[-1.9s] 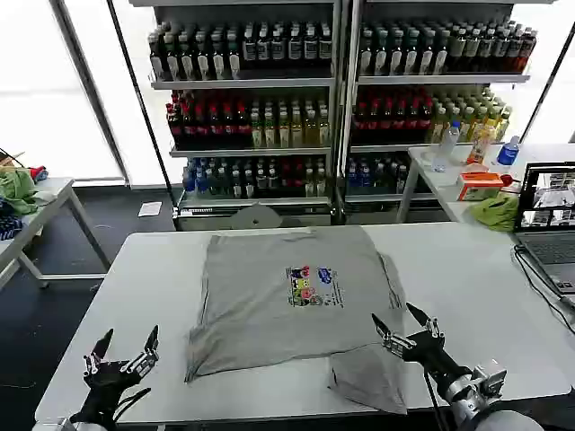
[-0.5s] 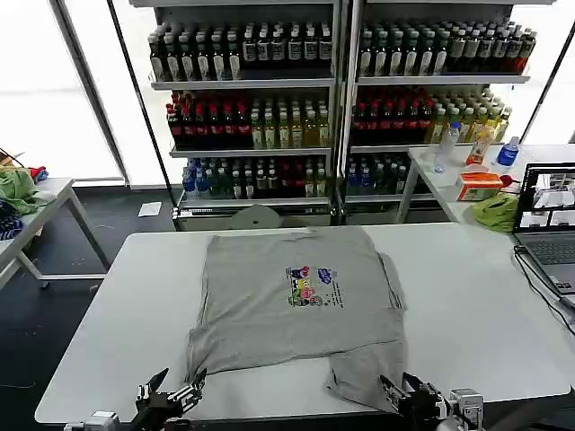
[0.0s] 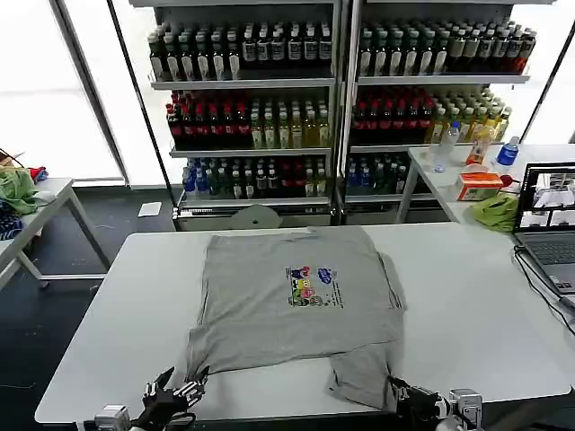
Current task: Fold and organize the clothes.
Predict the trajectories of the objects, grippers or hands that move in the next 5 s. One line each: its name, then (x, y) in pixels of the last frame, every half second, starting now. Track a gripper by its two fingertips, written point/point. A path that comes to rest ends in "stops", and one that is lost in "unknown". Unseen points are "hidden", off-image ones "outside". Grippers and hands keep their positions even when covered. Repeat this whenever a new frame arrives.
gray printed polo shirt: (299, 305) (299, 305) (299, 305) (299, 303) (299, 300) (299, 290) (297, 280) (295, 275) stops
robot's left gripper: (192, 367)/(198, 367) (193, 369)/(194, 369) (191, 364)/(191, 364) (189, 350)/(190, 350) (196, 333)/(196, 333) (198, 310)/(199, 310) (199, 288)/(200, 288) (190, 284)/(214, 278) (175, 282)/(200, 277) (178, 301)/(204, 297) (195, 311)/(207, 309)
robot's right gripper: (389, 380)/(389, 380) (387, 378)/(387, 378) (383, 368)/(383, 368) (377, 351)/(377, 351) (376, 329)/(376, 329) (381, 302)/(381, 302) (374, 275)/(374, 275) (349, 259)/(376, 255) (359, 251)/(386, 247) (374, 281)/(402, 278) (386, 297)/(386, 297)

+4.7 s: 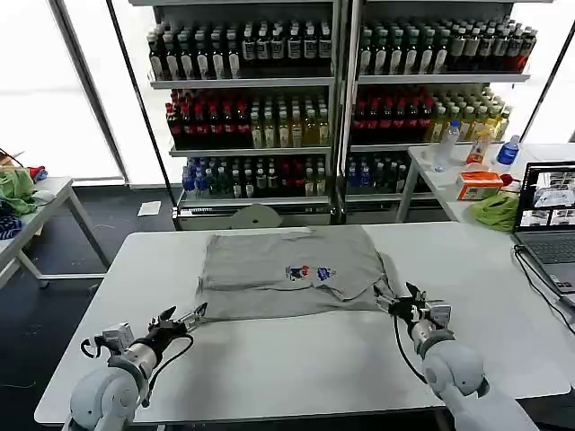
gray printed polo shirt: (295, 274) (295, 274) (296, 275) (294, 283) (292, 292) (289, 306) (287, 323) (286, 330) stops
robot's left gripper: (181, 308)/(208, 304) (202, 314)/(203, 314) (206, 316)/(207, 316) (202, 318)/(203, 318) (198, 338)/(199, 338) (185, 365)/(185, 365) (173, 389)/(177, 389) (148, 384)/(182, 380) (138, 359)/(171, 355) (146, 322)/(175, 321) (152, 294)/(179, 293)
robot's right gripper: (374, 290)/(402, 287) (387, 302)/(387, 302) (384, 303)/(384, 303) (380, 305)/(380, 305) (384, 320)/(384, 320) (388, 349)/(388, 349) (379, 373)/(398, 364) (374, 364)/(403, 351) (367, 318)/(394, 308) (348, 263)/(372, 255) (339, 244)/(361, 238)

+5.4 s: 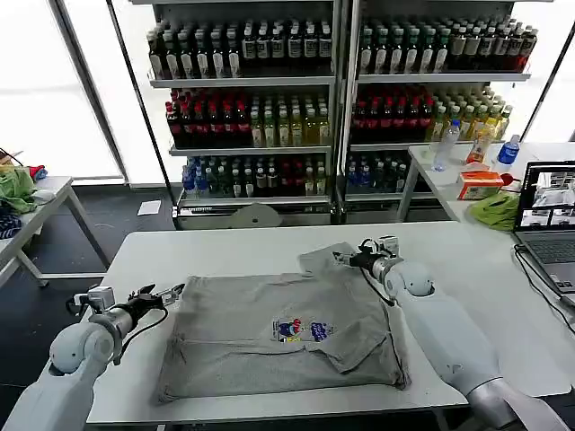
gray printed polo shirt: (286, 330) (286, 330) (286, 329) (286, 329) (286, 329) (285, 328) (284, 329) (284, 340) (289, 352) stops
robot's left gripper: (161, 283)/(186, 281) (171, 276)/(196, 274) (195, 279)/(195, 279) (200, 285)/(200, 285) (198, 280)/(198, 280) (190, 271)/(190, 271) (183, 275)/(183, 275) (185, 300)/(185, 300) (185, 343)/(191, 343) (158, 346)/(190, 349) (144, 348)/(179, 346)
robot's right gripper: (341, 248)/(341, 248) (337, 250)/(337, 250) (338, 249)/(338, 249) (337, 248)/(337, 248) (339, 242)/(339, 242) (348, 241)/(348, 241) (362, 251)/(362, 251) (375, 280)/(375, 280) (375, 323)/(380, 322) (369, 312)/(398, 307) (384, 289)/(415, 279)

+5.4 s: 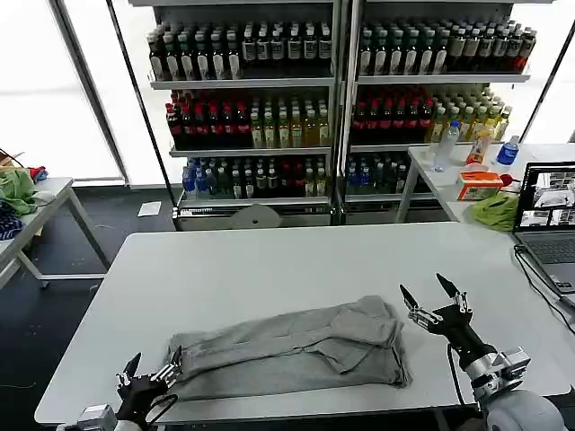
gray printed polo shirt: (290, 352) (290, 352) (290, 352) (270, 351) (220, 349) (169, 347) (182, 347) (199, 350) (206, 351) (209, 352) (211, 352)
robot's left gripper: (147, 352)/(182, 345) (173, 361)/(174, 361) (185, 366)/(186, 366) (171, 356)/(171, 356) (73, 332)/(74, 332) (45, 313)/(46, 313) (113, 299)/(114, 299) (171, 308)/(171, 308) (211, 323)/(211, 323) (235, 329)/(235, 329) (230, 331)/(259, 328)
robot's right gripper: (403, 280)/(435, 271) (408, 275)/(439, 267) (408, 272)/(439, 264) (400, 270)/(431, 262) (394, 269)/(425, 261) (394, 271)/(425, 262) (395, 277)/(427, 268) (400, 281)/(431, 272) (402, 283)/(434, 274) stops

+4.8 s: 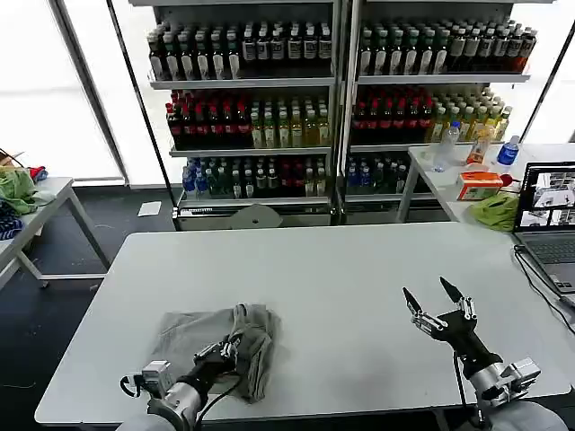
gray printed polo shirt: (211, 352) (212, 352) (212, 352) (213, 352) (213, 352) (212, 352) (160, 350) (113, 340) (93, 327) (216, 340) (241, 337)
robot's left gripper: (228, 332)/(257, 330) (226, 324)/(255, 320) (171, 317)/(201, 313) (148, 337)/(178, 330) (171, 341)/(171, 341) (175, 345)/(176, 345) (131, 336)/(131, 336) (15, 311)/(16, 311) (96, 302)/(97, 302) (249, 328)/(268, 323) (290, 304)/(316, 296)
robot's right gripper: (404, 285)/(436, 276) (400, 285)/(431, 276) (396, 289)/(427, 279) (394, 286)/(426, 276) (396, 284)/(427, 275) (398, 281)/(429, 273) (397, 278)/(427, 270) (396, 274)/(426, 266) (391, 281)/(422, 273) (385, 292)/(415, 286) (352, 307)/(379, 300)

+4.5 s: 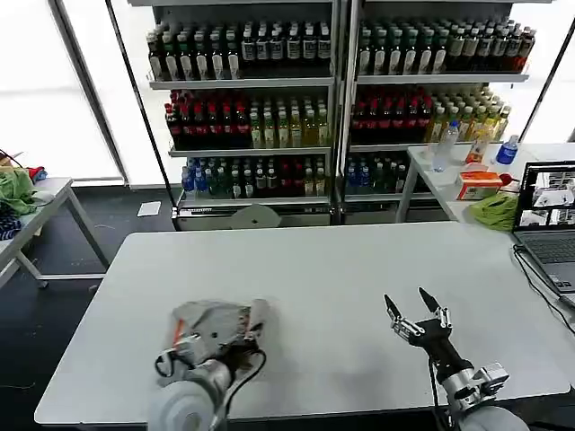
gray printed polo shirt: (216, 340) (241, 337) (261, 335) (261, 335) (272, 336) (310, 329) (319, 327) stops
robot's left gripper: (249, 328)/(268, 323) (290, 304)/(316, 296) (236, 275)/(261, 268) (197, 271)/(221, 263) (181, 273)/(203, 262) (176, 272)/(197, 261) (176, 272)/(198, 260) (177, 277)/(200, 265) (176, 286)/(199, 275) (152, 283)/(181, 276) (148, 290)/(185, 291)
robot's right gripper: (385, 292)/(415, 286) (352, 307)/(379, 300) (306, 315)/(330, 312) (299, 328)/(299, 328) (311, 322)/(311, 322) (341, 313)/(365, 311) (374, 299)/(402, 293) (348, 297)/(375, 289) (340, 312)/(367, 303) (361, 277)/(391, 267) (371, 295)/(402, 284)

